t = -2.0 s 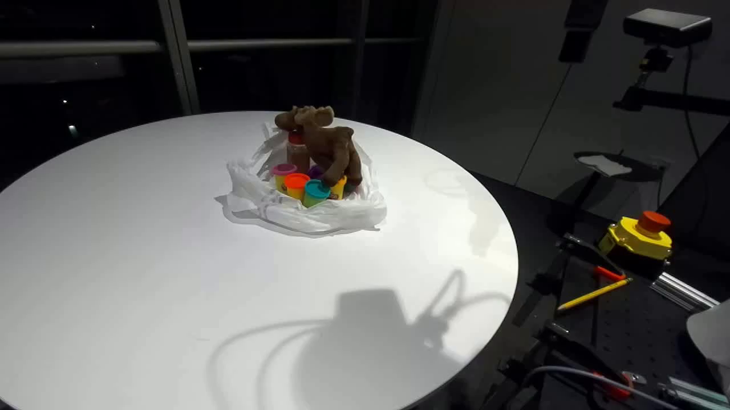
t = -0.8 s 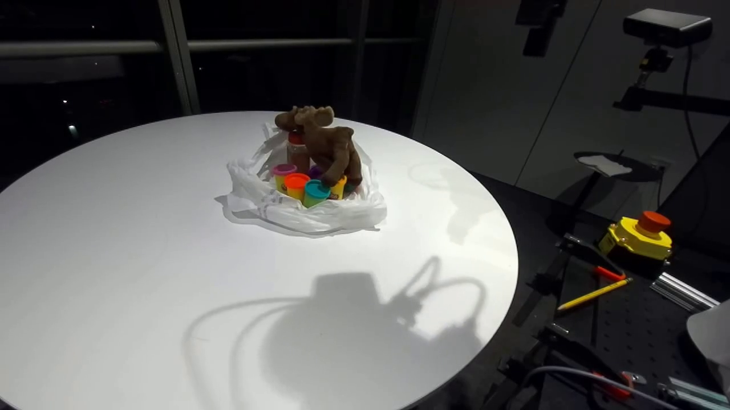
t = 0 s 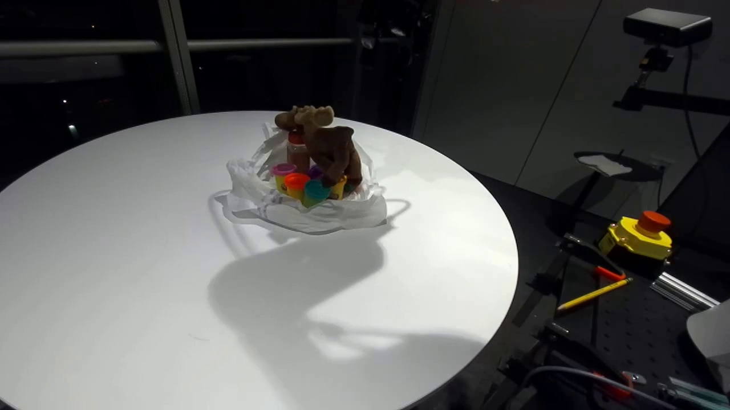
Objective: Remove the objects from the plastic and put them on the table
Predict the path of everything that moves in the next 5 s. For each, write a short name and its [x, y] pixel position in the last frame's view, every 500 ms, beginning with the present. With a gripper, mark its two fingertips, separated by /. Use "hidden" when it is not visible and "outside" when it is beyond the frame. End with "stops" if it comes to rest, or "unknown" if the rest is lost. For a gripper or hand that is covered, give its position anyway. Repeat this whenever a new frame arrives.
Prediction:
brown plush moose: [325, 147] [325, 147] [325, 147] [324, 124] [321, 86] [319, 49] [354, 43] [376, 48] [371, 108] [362, 139] [360, 142]
gripper: [396, 79]/[368, 69] [363, 107]/[334, 100] [352, 133]/[324, 129] [340, 141]/[321, 139] [323, 130]/[319, 129] [320, 52]/[317, 50] [369, 29]/[366, 27] [385, 42]/[382, 40] [389, 57]/[376, 49] [398, 51]/[365, 34] [385, 26]/[343, 6]

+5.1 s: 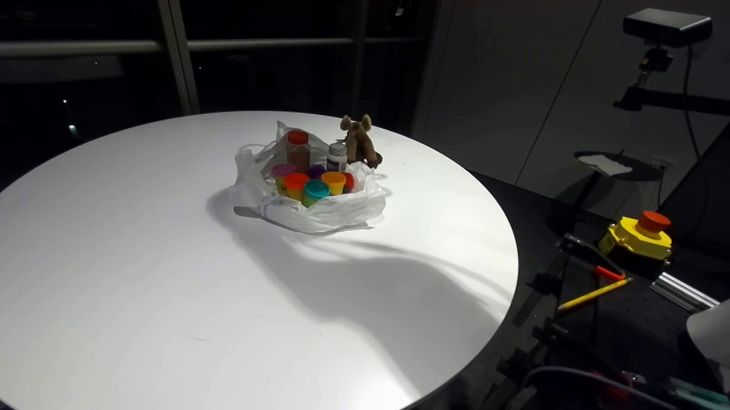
small white pill bottle: [336, 161] [336, 161] [336, 161] [336, 161] [336, 161] [337, 161] [337, 160] [338, 159] [338, 154] [342, 139] [366, 120]
gripper: [388, 28]/[346, 8] [388, 35]/[347, 16] [389, 85]/[349, 80] [375, 111]/[339, 110] [364, 123]/[331, 124] [360, 137]/[328, 140] [362, 145]/[331, 148] [356, 153]/[339, 156] [354, 153]/[340, 155] [347, 125]/[332, 126] [379, 114]/[363, 114]

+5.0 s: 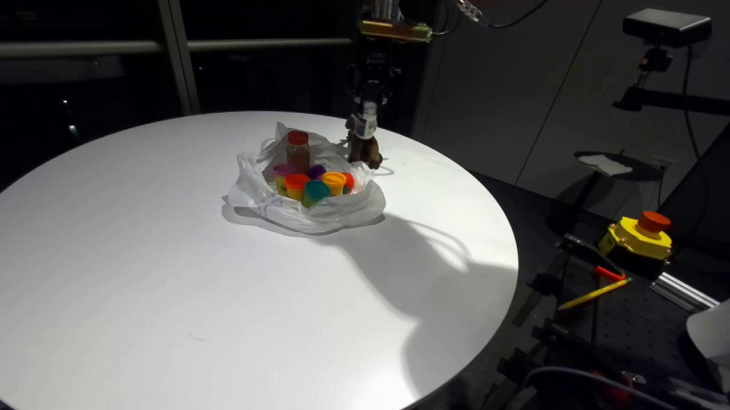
small white pill bottle: [366, 120] [395, 137] [406, 154] stops
gripper: [379, 114]/[363, 114] [411, 131]/[396, 132] [420, 147]/[405, 148] [423, 139]/[393, 141] [388, 135]/[355, 140] [359, 134]/[330, 148] [353, 127]/[323, 143] [352, 129]/[320, 141] [342, 137]/[308, 146] [323, 143]/[290, 150] [311, 142]/[286, 146]

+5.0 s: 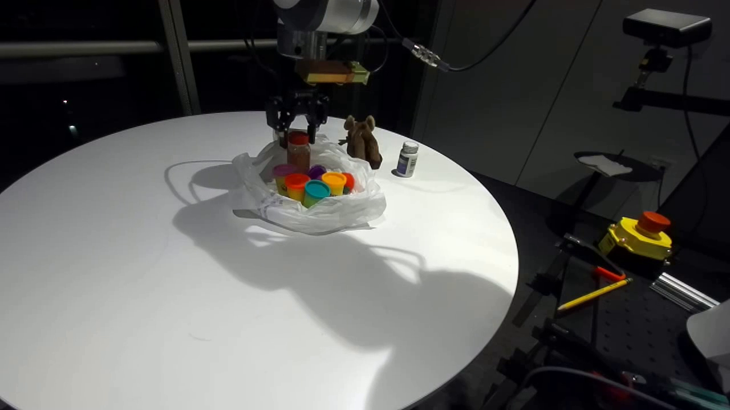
spice jar with red lid: [298, 156] [295, 142] [292, 128] [329, 110] [382, 124] [400, 151] [399, 163] stops
gripper: [311, 142]/[286, 146] [309, 141]/[291, 144] [304, 118]/[284, 118] [346, 91]/[324, 90] [397, 108]/[377, 108] [414, 140]/[396, 142] [410, 151]/[393, 153] [409, 144]/[381, 146] [384, 132]/[351, 134] [364, 140]/[334, 151] [336, 152]/[306, 163]

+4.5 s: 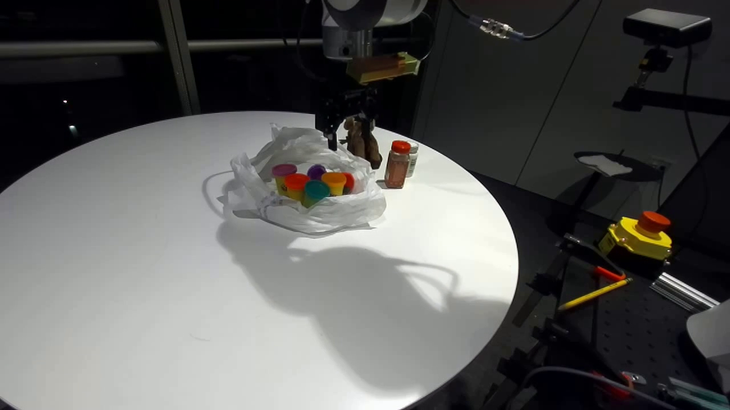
gripper: [365, 138]/[335, 149] [337, 152]/[307, 164] [334, 149]/[303, 160] [334, 149]/[304, 160] [327, 152]/[296, 164] [313, 162]/[282, 176] [298, 165]/[269, 180] [287, 167]/[271, 175] [297, 162]/[270, 178] [307, 168]/[281, 185] [298, 167]/[282, 178]

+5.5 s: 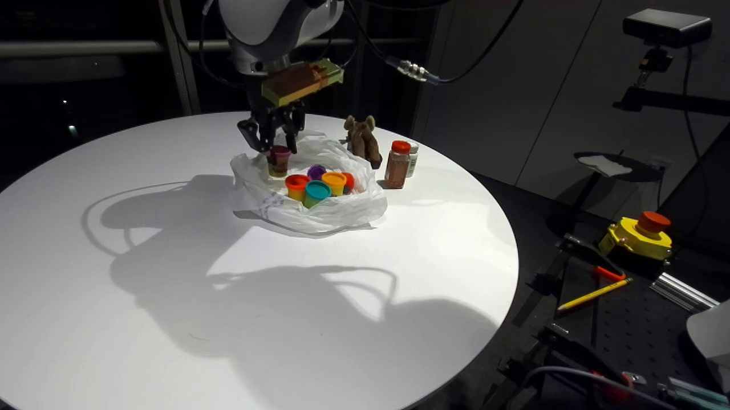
yellow tub with pink lid: [277, 161] [318, 151] [356, 147] [371, 180] [383, 184] [391, 185] [391, 196] stops
gripper: [292, 151]/[275, 162] [308, 106]/[289, 119] [375, 135]/[358, 149] [387, 172]/[374, 187] [390, 177]/[378, 191] [403, 173]/[391, 187] [403, 182]/[390, 197] [390, 143]/[365, 167] [334, 142]/[313, 171] [312, 159]/[293, 184] [303, 165]/[285, 185]

